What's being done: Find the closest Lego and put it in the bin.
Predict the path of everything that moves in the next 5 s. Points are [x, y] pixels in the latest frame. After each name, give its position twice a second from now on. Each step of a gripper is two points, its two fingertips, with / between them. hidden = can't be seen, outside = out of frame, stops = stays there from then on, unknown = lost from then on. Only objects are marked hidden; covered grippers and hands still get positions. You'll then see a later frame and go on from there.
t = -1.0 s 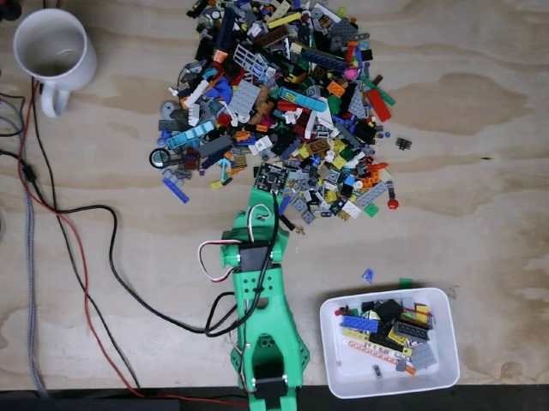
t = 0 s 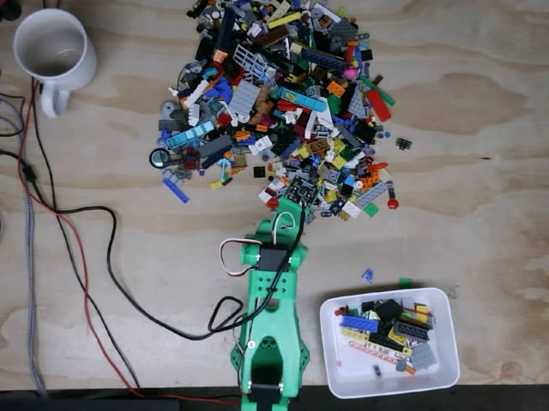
gripper: [281, 251]/[270, 241] [289, 243]/[275, 243] [298, 237]/[284, 241] [299, 233]/[292, 235] [299, 240]/[295, 241] [292, 226]/[287, 227] [329, 231]/[324, 228] [340, 253]/[331, 243] [313, 241]/[312, 227] [316, 248]/[318, 239] [316, 247]/[317, 243]

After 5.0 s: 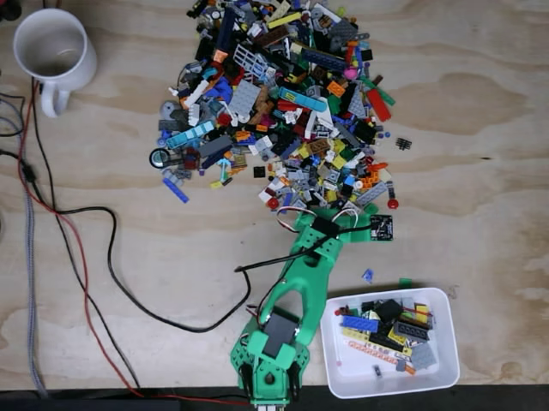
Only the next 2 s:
gripper: [316, 247]/[317, 243] [338, 245]/[339, 240] [379, 296]/[380, 292] [393, 334]/[399, 317] [357, 243]/[349, 227]

